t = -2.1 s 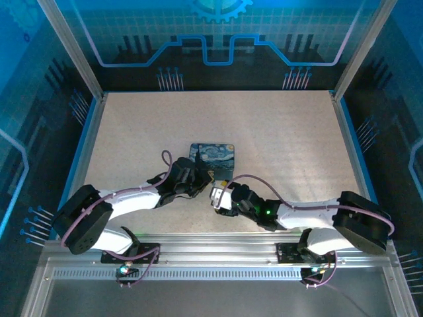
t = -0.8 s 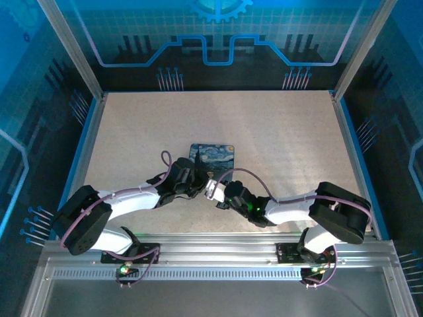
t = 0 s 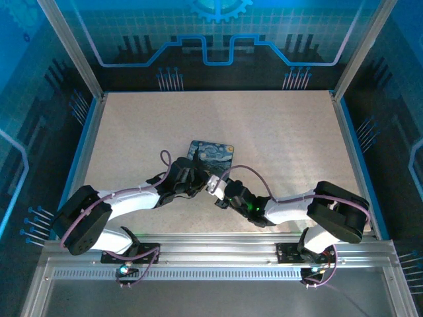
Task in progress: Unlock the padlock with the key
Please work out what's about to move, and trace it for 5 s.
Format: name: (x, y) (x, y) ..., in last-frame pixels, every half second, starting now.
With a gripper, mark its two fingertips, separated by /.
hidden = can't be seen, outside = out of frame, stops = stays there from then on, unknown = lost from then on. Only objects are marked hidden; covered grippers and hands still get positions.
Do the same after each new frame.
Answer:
robot's left gripper: (208, 176)/(209, 175) (209, 174)/(210, 173) (210, 174)/(211, 173) (209, 177)/(212, 174) (205, 179)/(211, 172) (193, 177)/(201, 170) (182, 176)/(192, 167) (176, 175)/(187, 165) (182, 168)/(194, 159) (184, 169)/(194, 162) (184, 175)/(193, 168)
robot's right gripper: (214, 181)/(215, 181) (215, 180)/(216, 180) (216, 181)/(216, 181) (216, 183)/(216, 183) (223, 187)/(223, 187) (224, 188)/(224, 188) (223, 188)/(224, 189) (223, 186)/(226, 187) (223, 178)/(232, 181) (219, 171)/(229, 173) (219, 167)/(229, 167)

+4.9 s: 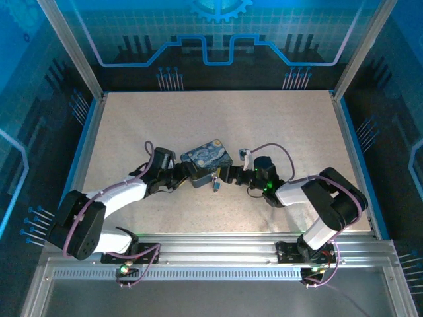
robot's right gripper: (219, 167)/(229, 167) (220, 170)/(230, 169) (217, 175)/(225, 175) (213, 176)/(219, 176) (212, 177)/(217, 176) (213, 177)/(216, 177) (215, 177)/(216, 177) (216, 178)/(216, 178) (218, 177)/(218, 177) (221, 174)/(221, 174) (225, 172)/(225, 173)

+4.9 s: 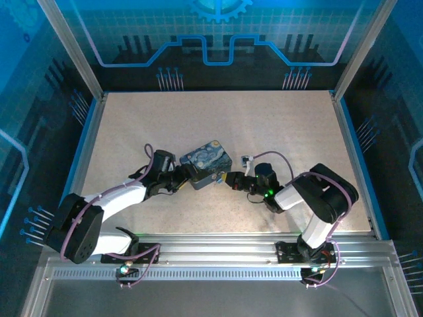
small blue padlock: (219, 179) (224, 181) (230, 193) (238, 208) (240, 212) stops
small silver key: (215, 185) (220, 187) (227, 200) (236, 215) (239, 220) (241, 223) (239, 221) stops
robot's left gripper: (184, 178)/(194, 170) (178, 177)/(190, 169) (165, 168)/(182, 161) (157, 174)/(177, 167) (157, 178)/(177, 171) (157, 179)/(177, 172) (156, 179)/(177, 172) (155, 177)/(176, 169) (148, 172)/(169, 163) (134, 155)/(156, 146) (127, 151)/(151, 144)
robot's right gripper: (224, 173)/(224, 173) (227, 174)/(228, 174) (231, 185)/(232, 185) (241, 203)/(241, 203) (244, 207)/(244, 207) (240, 208)/(241, 208) (237, 206)/(239, 206) (237, 196)/(242, 196) (255, 173)/(263, 173) (270, 164)/(291, 166) (283, 162)/(307, 163)

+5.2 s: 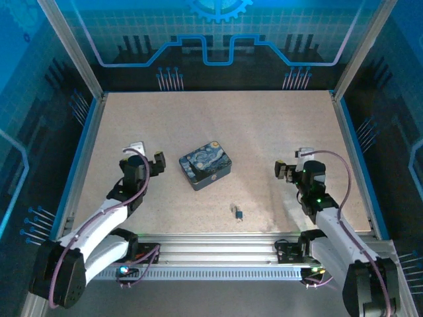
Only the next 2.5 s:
robot's left gripper: (128, 156)/(152, 150) (127, 152)/(151, 147) (128, 152)/(152, 148) (130, 149)/(153, 146) (134, 150)/(156, 148) (133, 145)/(155, 143)
robot's right gripper: (284, 159)/(308, 161) (280, 153)/(304, 154) (273, 152)/(295, 150) (273, 145)/(296, 142) stops

